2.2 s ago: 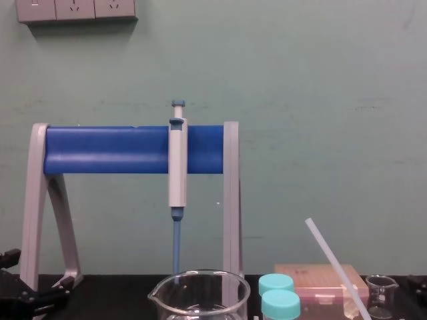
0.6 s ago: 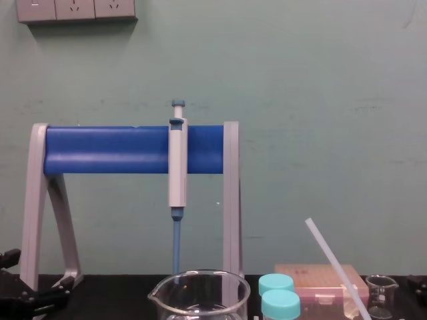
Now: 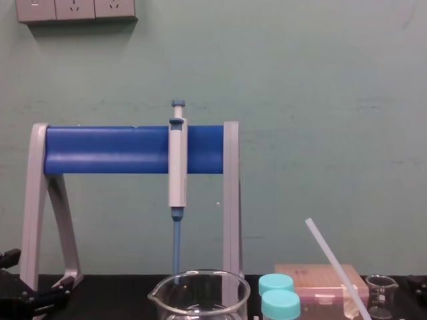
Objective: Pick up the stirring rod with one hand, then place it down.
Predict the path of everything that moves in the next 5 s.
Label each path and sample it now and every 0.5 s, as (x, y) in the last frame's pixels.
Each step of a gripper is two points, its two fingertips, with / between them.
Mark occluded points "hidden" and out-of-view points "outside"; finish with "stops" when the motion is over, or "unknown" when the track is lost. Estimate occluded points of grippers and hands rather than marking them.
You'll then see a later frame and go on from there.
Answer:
right black gripper: (410, 282)/(426, 256) (390, 247)/(422, 216) (364, 203)/(416, 166) (322, 206)/(369, 172) (304, 225)/(346, 196) (298, 245)/(337, 219) (296, 258)/(334, 234) (298, 259)/(334, 237) (300, 256)/(329, 238) (312, 251)/(323, 244) (316, 249)/(322, 245)

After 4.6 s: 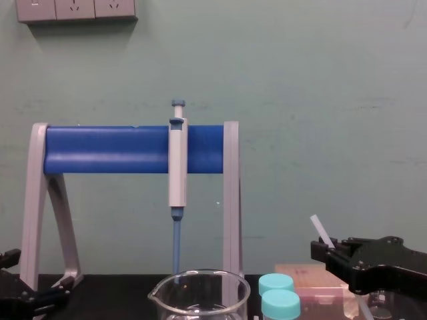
white stirring rod: (359, 299) (359, 299) (374, 264) (388, 229) (403, 204) (406, 212) (409, 218) stops
right black gripper: (314, 250)/(322, 245) (316, 249)/(322, 245) (337, 212)/(344, 208) (359, 175)/(366, 171) (378, 148)/(388, 143) (382, 155)/(391, 151) (384, 160)/(394, 156) stops

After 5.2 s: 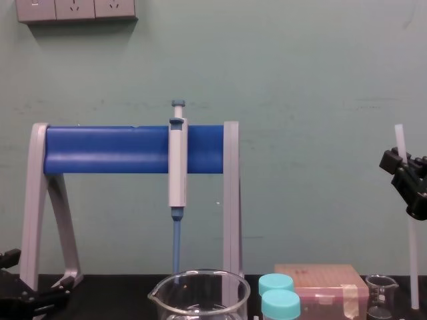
white stirring rod: (408, 217) (408, 217) (408, 217) (408, 217) (391, 214) (375, 215) (368, 227) (371, 236) (371, 249) (368, 267) (366, 279)
right black gripper: (384, 159)/(394, 155) (384, 159)/(394, 155) (384, 159)/(394, 155) (384, 159)/(394, 155) (366, 156)/(375, 151) (349, 155)/(358, 150) (339, 166)/(348, 161) (340, 174)/(349, 170) (339, 189)/(347, 184) (333, 208)/(341, 204) (330, 221)/(338, 216)

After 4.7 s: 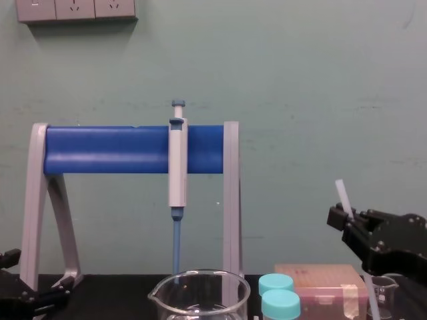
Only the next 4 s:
white stirring rod: (366, 275) (365, 282) (364, 289) (361, 297) (358, 301) stops
right black gripper: (331, 216)/(338, 211) (329, 225)/(338, 219) (327, 234)/(337, 228) (323, 242)/(337, 232) (313, 246)/(345, 227) (312, 235)/(353, 211) (336, 208)/(382, 187) (373, 198)/(420, 179) (401, 251)/(426, 229)

